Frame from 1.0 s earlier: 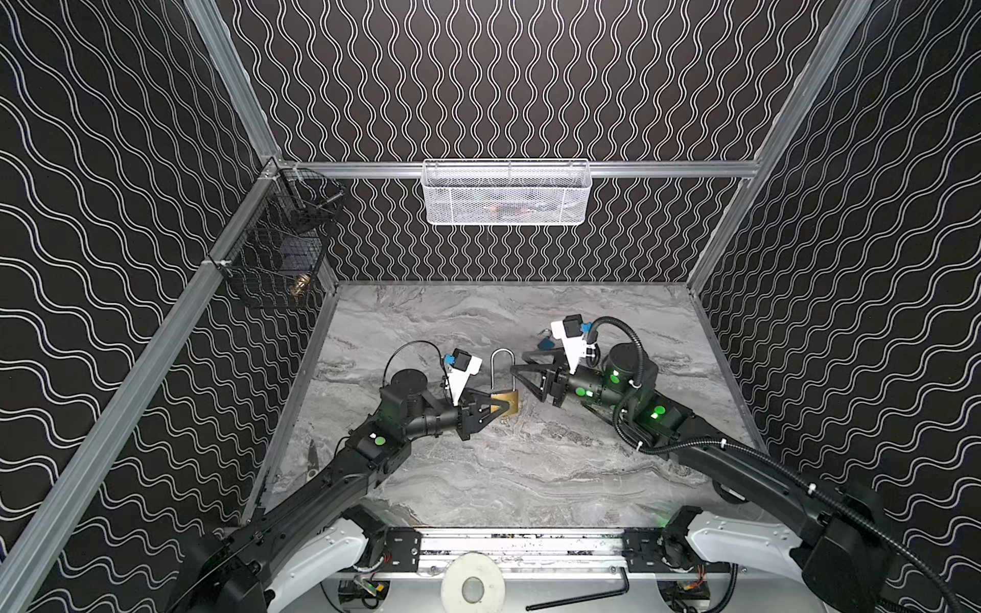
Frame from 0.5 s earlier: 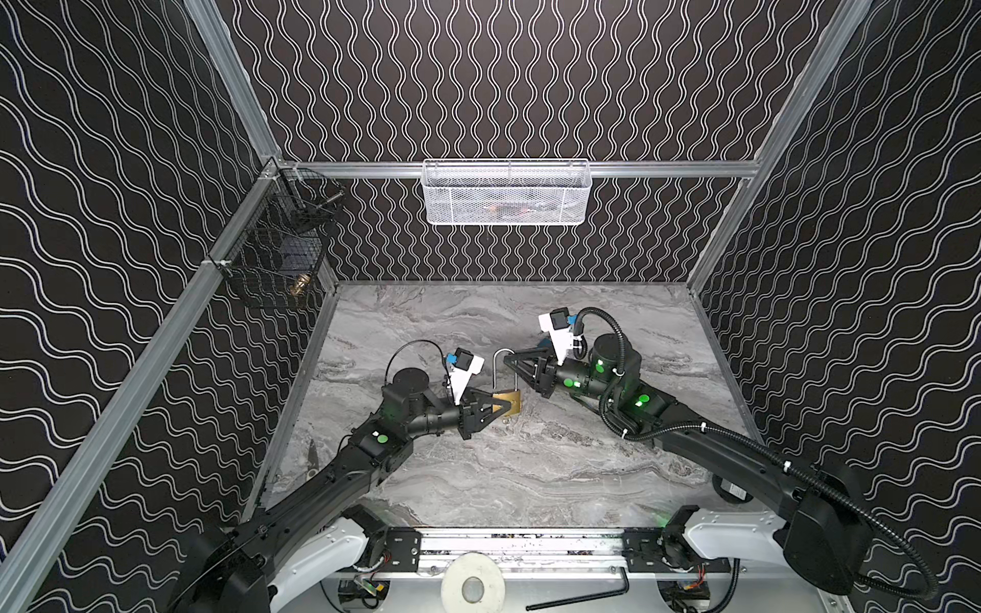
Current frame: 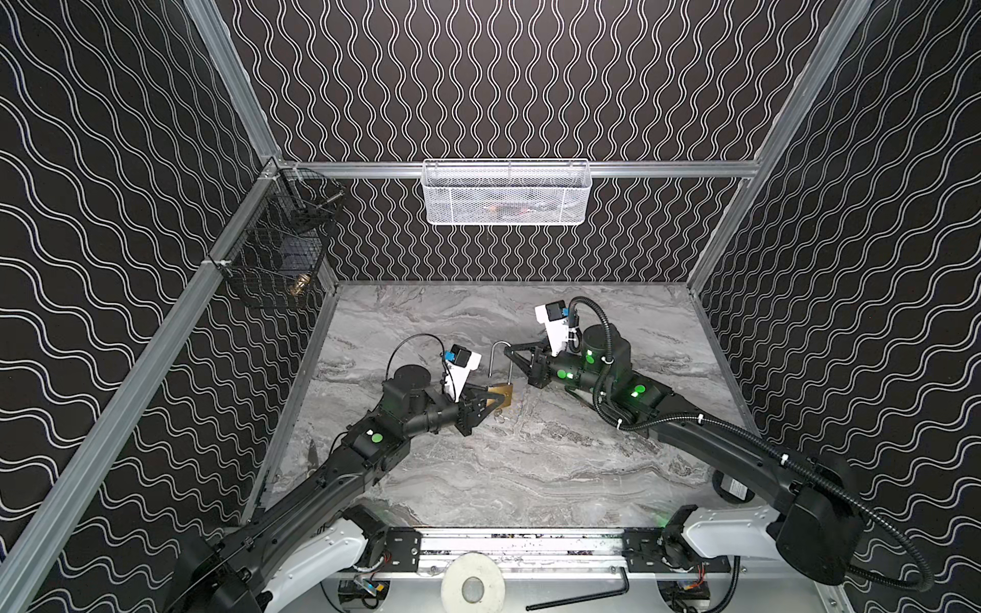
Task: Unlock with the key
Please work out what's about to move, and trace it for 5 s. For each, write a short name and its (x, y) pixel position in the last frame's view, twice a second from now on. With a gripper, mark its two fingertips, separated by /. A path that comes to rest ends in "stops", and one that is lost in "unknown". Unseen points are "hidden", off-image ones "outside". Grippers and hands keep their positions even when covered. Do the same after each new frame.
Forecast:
brass padlock with long shackle: (500, 385) (489, 382) (513, 389) (521, 391) (524, 394) (518, 386) (510, 382) (504, 379) (506, 377) (517, 365) (518, 349)
robot's left gripper: (499, 393)/(501, 396) (489, 392)/(493, 394) (512, 401)/(514, 404) (518, 402)/(519, 405) (522, 404)/(522, 407) (516, 395)/(517, 398) (502, 390)/(505, 392) (500, 389)/(503, 391) (499, 387)/(503, 390) (511, 373)/(515, 374) (514, 356)/(518, 355)
robot's right gripper: (507, 349)/(508, 349) (523, 358)/(532, 354) (527, 369)/(533, 362) (518, 373)/(523, 365) (514, 365)/(519, 357) (518, 352)/(525, 349) (524, 353)/(532, 351) (523, 358)/(531, 355) (536, 371)/(545, 366) (547, 400)/(568, 386) (555, 403)/(579, 388)

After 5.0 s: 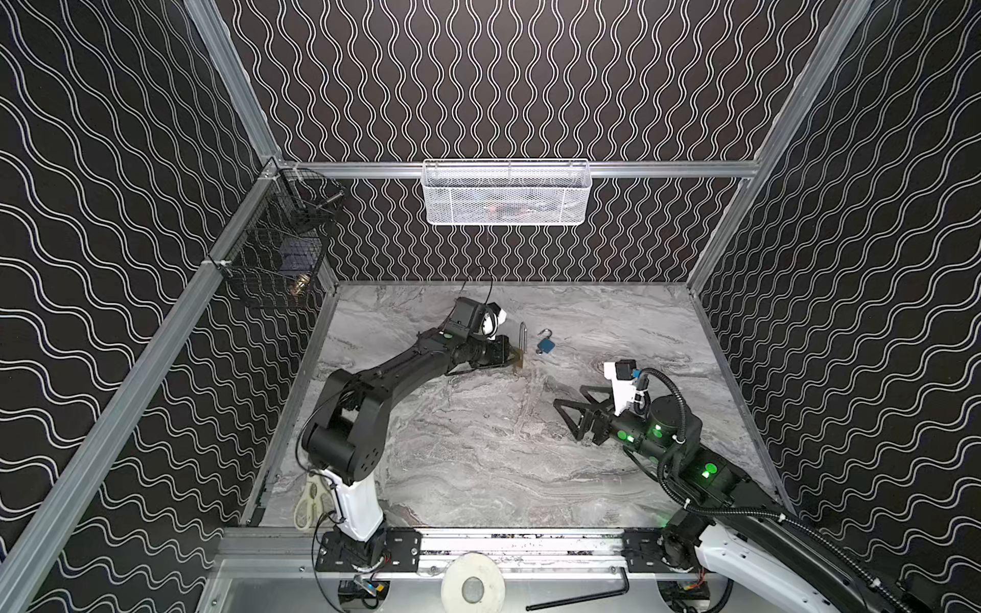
brass padlock with long shackle: (518, 349) (500, 348) stops
robot's left gripper: (514, 356)/(518, 355) (497, 354)/(500, 353) (490, 356)/(493, 355) (482, 358)/(492, 354) (476, 356)/(490, 351) (444, 346)/(474, 343) (392, 372)/(431, 370) (366, 396)/(405, 395) (371, 374)/(409, 375) (373, 367)/(410, 366) (374, 367)/(411, 367)
robot's right gripper: (555, 403)/(579, 388) (555, 404)/(580, 391) (550, 406)/(576, 393) (550, 406)/(575, 393) (550, 407)/(575, 394) (560, 391)/(590, 382) (618, 369)/(659, 375) (659, 382)/(702, 395) (642, 374)/(681, 380) (640, 360)/(678, 366) (640, 359)/(678, 365)

